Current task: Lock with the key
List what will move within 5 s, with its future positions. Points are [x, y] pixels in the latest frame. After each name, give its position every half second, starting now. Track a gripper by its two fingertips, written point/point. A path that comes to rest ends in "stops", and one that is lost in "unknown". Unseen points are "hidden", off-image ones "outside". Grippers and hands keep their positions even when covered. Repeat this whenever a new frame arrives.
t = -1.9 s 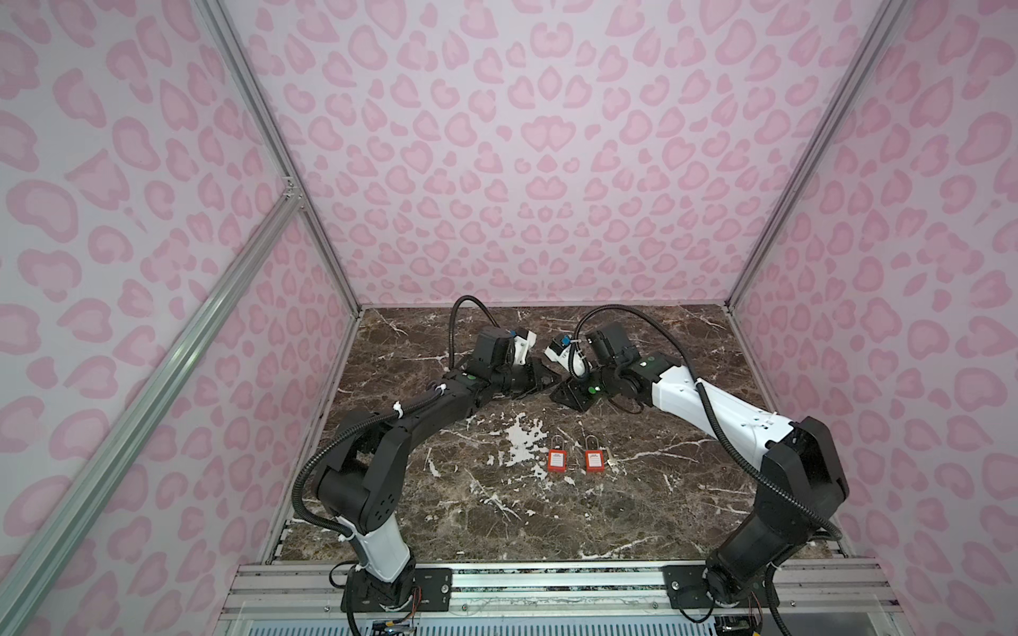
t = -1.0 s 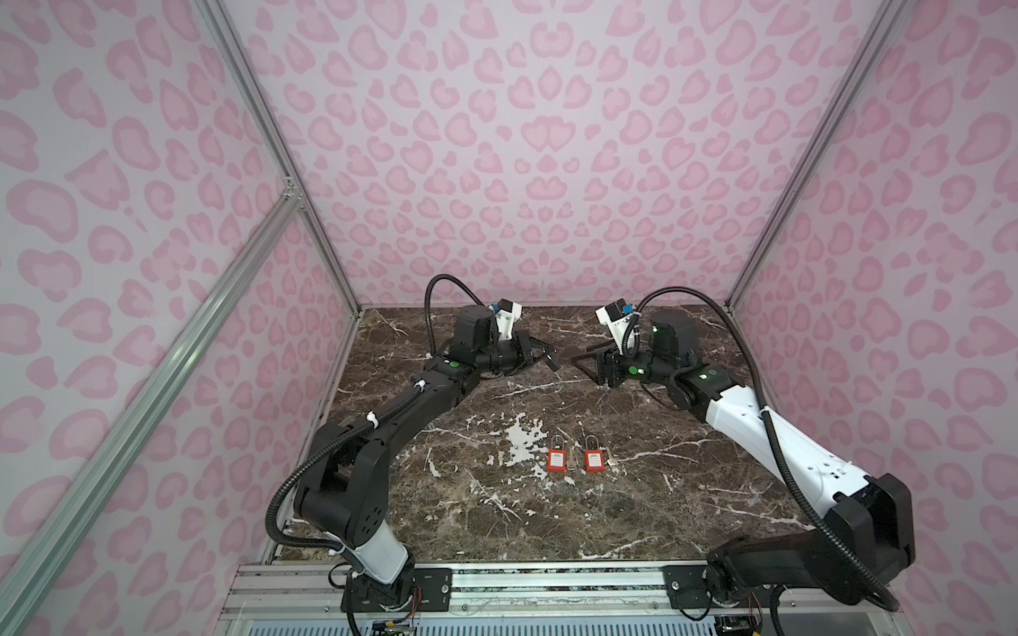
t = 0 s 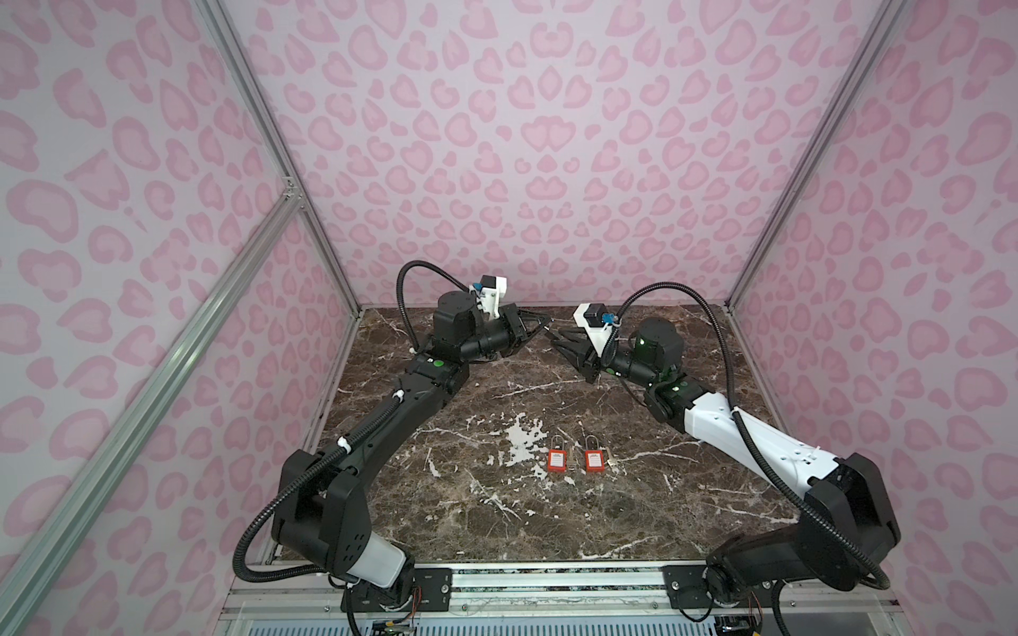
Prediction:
dark grey padlock: [550, 331] [552, 343] [553, 355] [550, 367] [547, 361] [557, 348] stops
robot's left gripper: [549, 319]/[549, 318] [546, 324]/[549, 319] [527, 339]/[542, 326] [537, 340]/[547, 331] [539, 344]/[549, 336] [539, 341]/[550, 335] [539, 336]/[548, 344] [541, 351]/[546, 355] [548, 355]/[549, 356] stops
robot's right gripper: [551, 342]/[558, 332] [549, 338]/[550, 336] [558, 355]/[559, 352] [551, 370]/[551, 367] [549, 363]/[550, 361] [560, 352]/[560, 350] [571, 355]/[571, 352] [571, 355]/[570, 352] [565, 357]/[565, 354] stops

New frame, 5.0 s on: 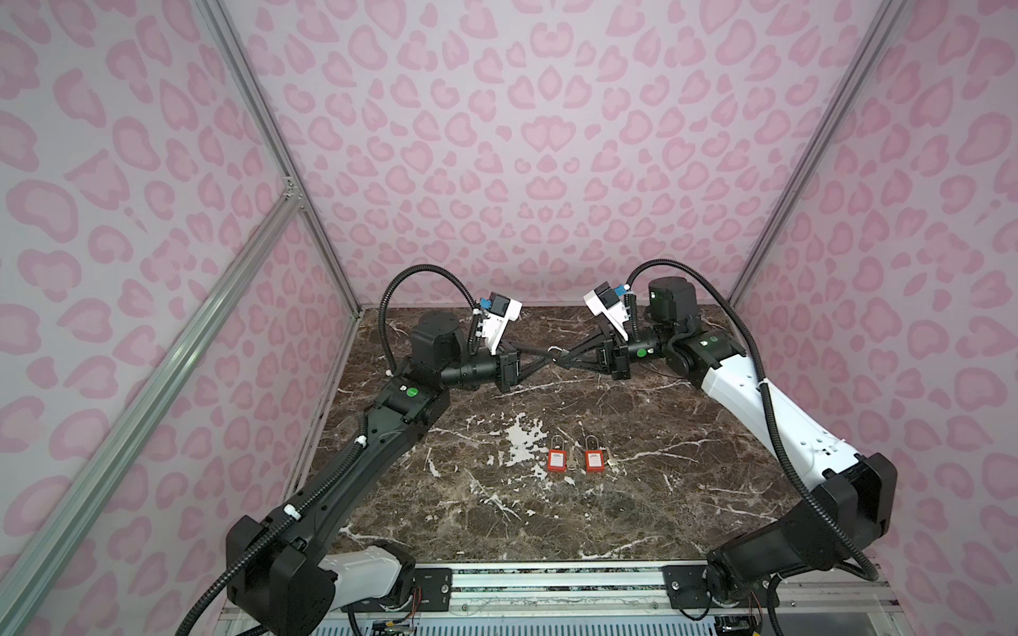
dark grey padlock: [558, 356] [559, 355] [560, 355] [559, 347] [556, 345] [554, 345] [552, 345] [549, 345] [548, 345] [583, 387] [618, 438]
small silver key: hidden hidden hidden [574, 350] [572, 350] [568, 351] [571, 353] [576, 356] [583, 359] [639, 362] [690, 365]
robot's left gripper: [553, 358]/[554, 359] [553, 355]/[554, 355] [555, 353]/[558, 355] [551, 345]/[551, 345] [544, 342]/[545, 342] [544, 343]/[545, 344] [544, 345]/[544, 345] [542, 346]/[543, 346] [540, 343]/[541, 343] [578, 377]/[579, 377] [623, 440]/[624, 441]
robot's right gripper: [561, 361]/[561, 359] [561, 358]/[561, 356] [564, 359]/[563, 357] [567, 366]/[564, 356] [570, 366]/[568, 355] [569, 357]/[567, 349] [568, 354]/[568, 354] [574, 359]/[574, 359] [585, 364]/[585, 364] [637, 364]/[638, 364] [698, 367]/[698, 367]

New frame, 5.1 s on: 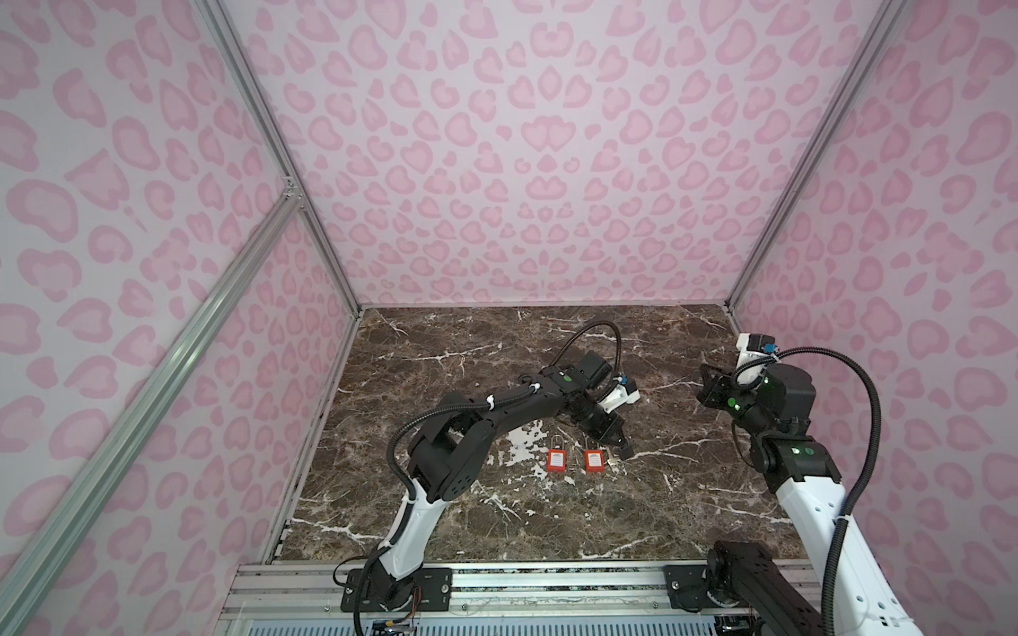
small silver key: [700, 366] [695, 366] [689, 366] [685, 367] [684, 367] [673, 386] [655, 418] [648, 436] [641, 453] stops
robot's left gripper: [624, 443]/[624, 444] [629, 452]/[630, 452] [627, 451]/[630, 453] [627, 452]/[630, 454] [625, 449]/[633, 454] [627, 440]/[635, 445] [601, 401]/[610, 406] [591, 398]/[601, 402] stops
robot's right gripper: [701, 366]/[702, 366] [694, 369]/[694, 369] [688, 367]/[689, 368] [687, 369]/[687, 369] [686, 370]/[686, 370] [682, 378]/[682, 378] [657, 418]/[657, 419] [642, 447]/[642, 448] [642, 456]/[642, 456] stops

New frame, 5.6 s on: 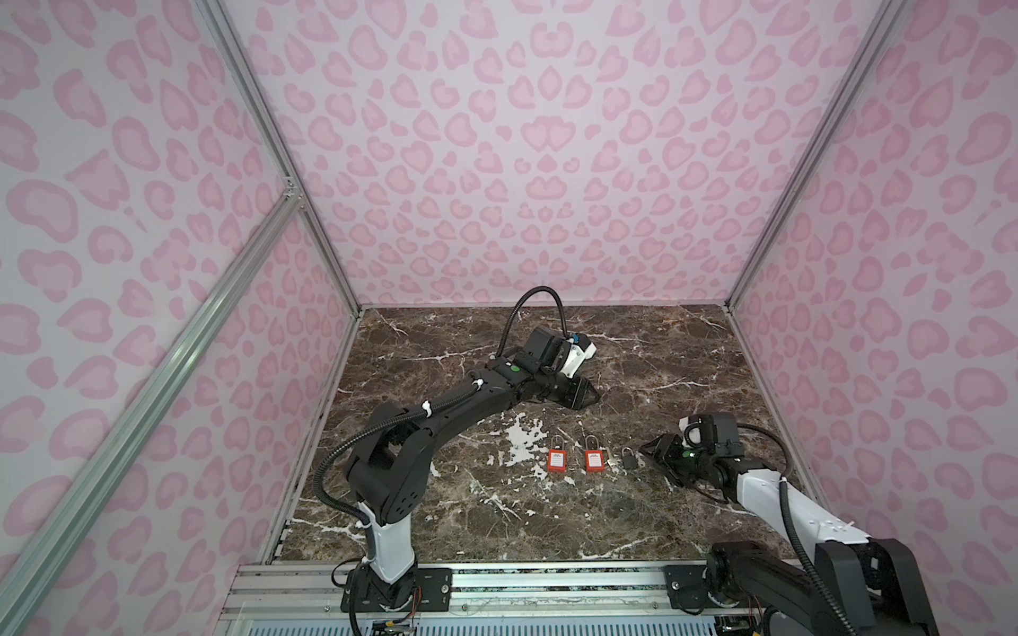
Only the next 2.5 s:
robot's left gripper: [591, 395]/[601, 399] [575, 388]/[604, 400] [509, 364]/[544, 381] [389, 384]/[434, 379] [376, 413]/[416, 404] [390, 387]/[428, 383]
robot's right gripper: [640, 449]/[653, 463] [648, 427]/[675, 450] [676, 400]/[713, 416] [681, 397]/[722, 406] [691, 396]/[733, 408] [680, 381]/[721, 389]

